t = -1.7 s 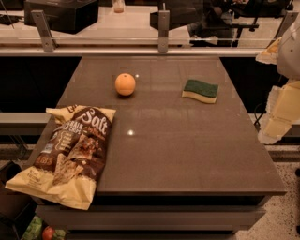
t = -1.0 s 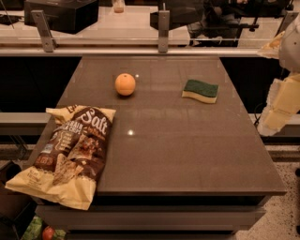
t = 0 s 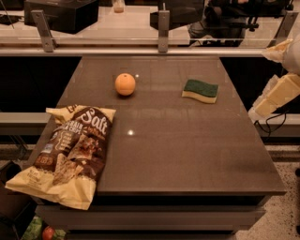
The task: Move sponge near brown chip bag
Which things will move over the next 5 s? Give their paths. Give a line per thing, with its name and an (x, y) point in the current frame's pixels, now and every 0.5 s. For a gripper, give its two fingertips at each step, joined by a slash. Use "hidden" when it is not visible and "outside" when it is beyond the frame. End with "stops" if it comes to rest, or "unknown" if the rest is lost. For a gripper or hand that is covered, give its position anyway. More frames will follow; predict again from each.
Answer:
white robot gripper with yellow fingers: (252, 116)/(263, 53) (244, 115)/(262, 61) (237, 112)/(257, 64) (230, 109)/(248, 67) (224, 109)/(241, 70) (219, 109)/(234, 73) (213, 113)/(229, 79) (208, 114)/(223, 82) (202, 109)/(216, 81) (198, 105)/(210, 81) (197, 101)/(205, 83)

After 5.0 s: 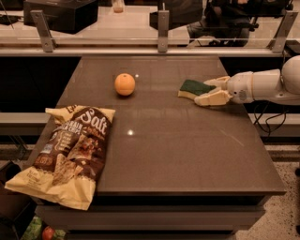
green and yellow sponge: (197, 91) (197, 90) (196, 90) (196, 90) (196, 90) (196, 90) (196, 90) (198, 89) (202, 85) (206, 81) (208, 84)
white robot gripper with yellow fingers: (197, 101)/(205, 83) (196, 99)/(205, 83) (196, 98)/(205, 83) (196, 98)/(205, 83) (196, 98)/(205, 83) (196, 98)/(205, 83) (196, 98)/(205, 83) (198, 97)/(206, 82) (202, 94)/(210, 78) (207, 90)/(214, 74) (210, 93)/(216, 75)

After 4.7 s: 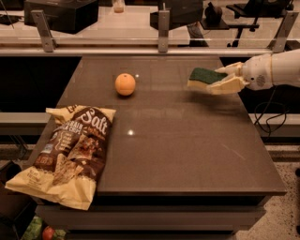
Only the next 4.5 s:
green and yellow sponge: (208, 80) (209, 86) (209, 92) (208, 99) (202, 111) (196, 122) (186, 135) (178, 146) (174, 150) (174, 150)
white robot gripper with yellow fingers: (209, 89)/(216, 72) (210, 95)/(216, 77) (212, 102)/(217, 82) (211, 110)/(215, 88) (205, 122)/(209, 99) (198, 134)/(203, 109) (189, 149)/(193, 122) (181, 160)/(185, 132) (178, 164)/(181, 136) (178, 164)/(181, 136)

